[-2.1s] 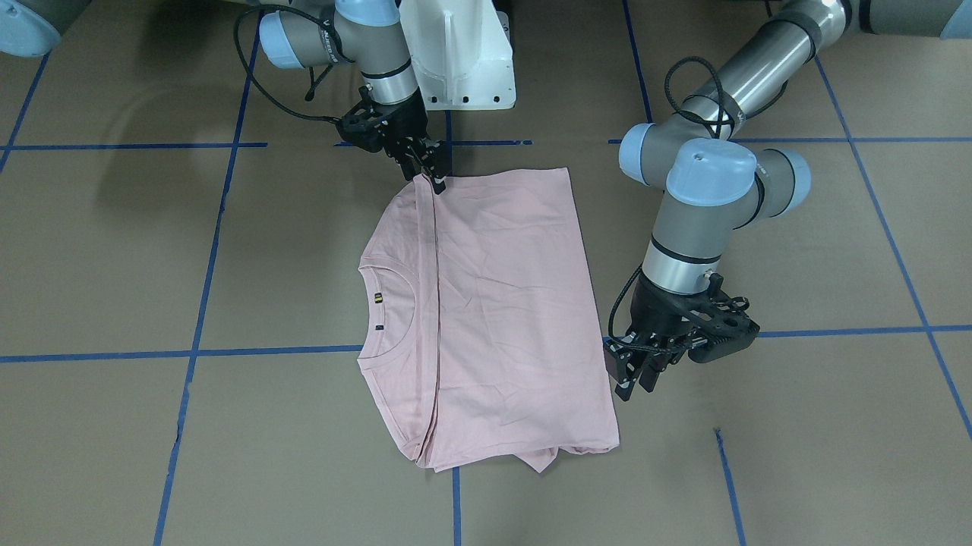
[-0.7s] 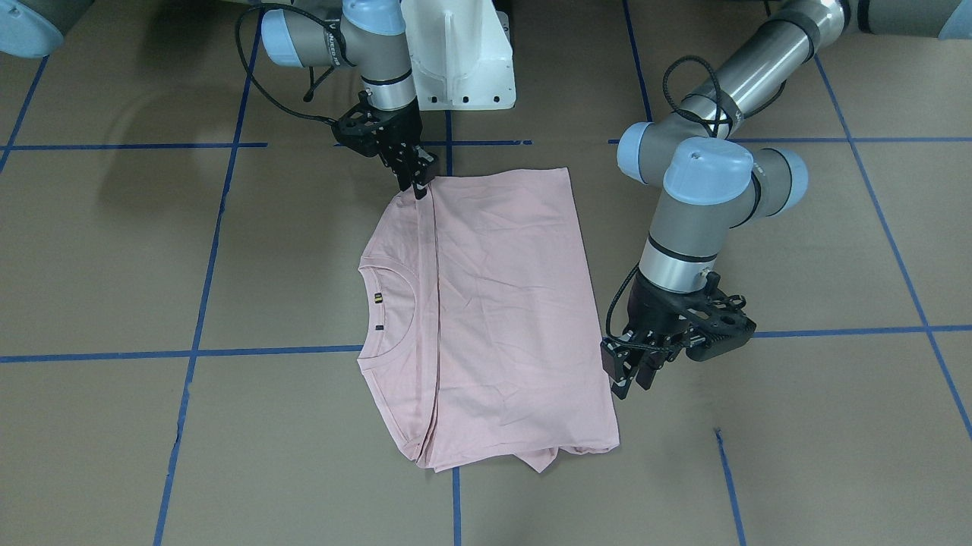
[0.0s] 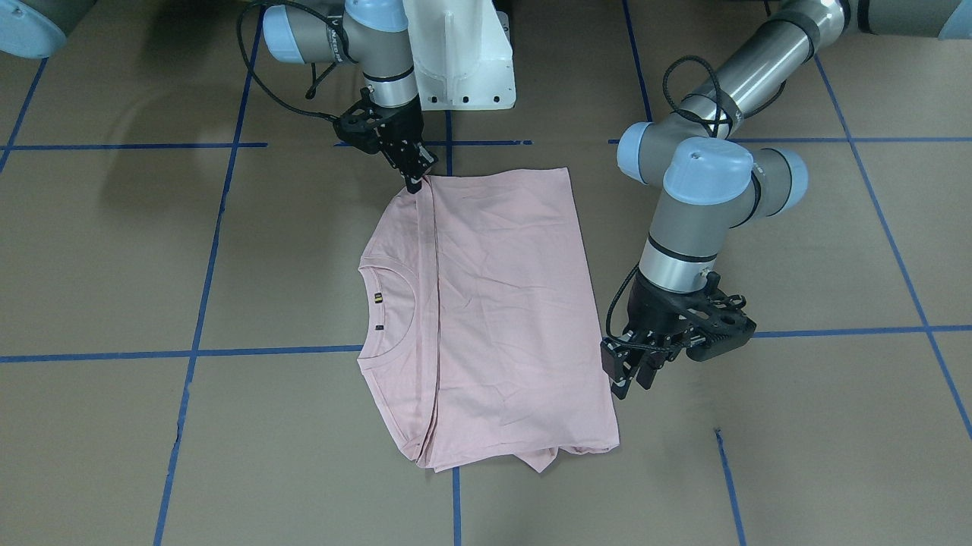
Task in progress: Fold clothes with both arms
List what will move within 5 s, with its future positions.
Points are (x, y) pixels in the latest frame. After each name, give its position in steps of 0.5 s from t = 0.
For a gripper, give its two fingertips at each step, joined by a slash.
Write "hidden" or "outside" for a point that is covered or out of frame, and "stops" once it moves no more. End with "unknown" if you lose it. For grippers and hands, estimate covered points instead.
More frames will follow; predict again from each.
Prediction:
robot's left gripper: (641, 391)/(617, 400) (639, 390)/(616, 399) (638, 389)/(615, 399) (637, 388)/(613, 398) (635, 387)/(612, 397) (633, 385)/(610, 395) (632, 384)/(609, 394) (632, 384)/(608, 393) (632, 383)/(608, 393) (625, 373)/(602, 383) (592, 265)/(571, 273)
robot's right gripper: (415, 194)/(415, 194) (423, 195)/(408, 187) (431, 198)/(398, 181) (432, 202)/(401, 185) (428, 203)/(405, 191) (427, 203)/(405, 191) (425, 201)/(407, 192) (415, 198)/(415, 198) (414, 194)/(414, 194) (406, 188)/(406, 188) (406, 186)/(406, 186)

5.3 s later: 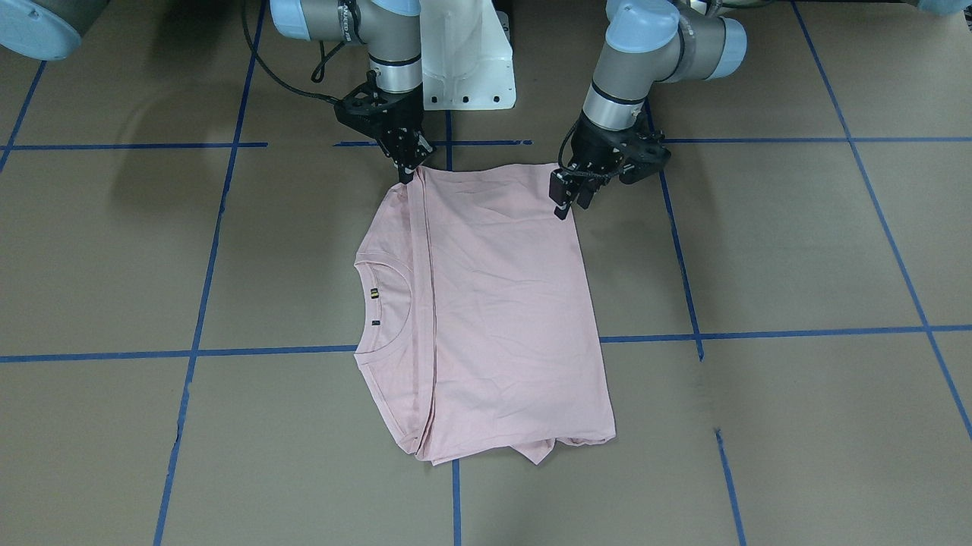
pink T-shirt: (483, 312) (483, 312) (483, 312) (483, 312) (483, 312) (481, 309) (474, 301) (467, 292) (471, 315) (471, 323) (469, 325)
robot's left gripper: (580, 212)/(560, 222) (570, 176)/(550, 188) (564, 164)/(545, 176) (564, 166)/(550, 175) (557, 170)/(556, 170) (547, 139)/(546, 140) (537, 122)/(537, 122) (564, 208)/(564, 208) (585, 298)/(584, 298) (596, 339)/(595, 339) (627, 401)/(617, 406)
robot's right gripper: (407, 185)/(407, 185) (408, 183)/(408, 183) (408, 183)/(408, 183) (408, 183)/(408, 183) (407, 183)/(407, 183) (394, 162)/(394, 162) (378, 139)/(378, 139) (389, 223)/(389, 223) (409, 320)/(409, 320) (408, 358)/(408, 358) (391, 419)/(379, 411)

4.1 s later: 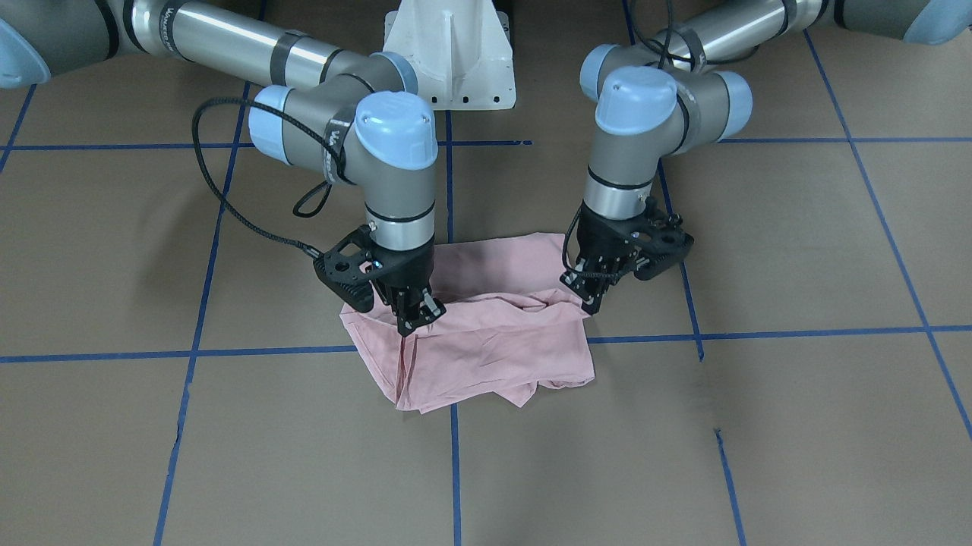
robot's left gripper: (588, 312)/(588, 313) (597, 346)/(595, 347) (643, 413)/(624, 422) (697, 413)/(669, 421) (867, 385)/(828, 381) outside outside outside outside outside outside
robot's right gripper: (408, 332)/(408, 332) (407, 365)/(407, 365) (386, 436)/(365, 422) (297, 465)/(241, 443) (55, 466)/outside outside outside outside outside outside outside

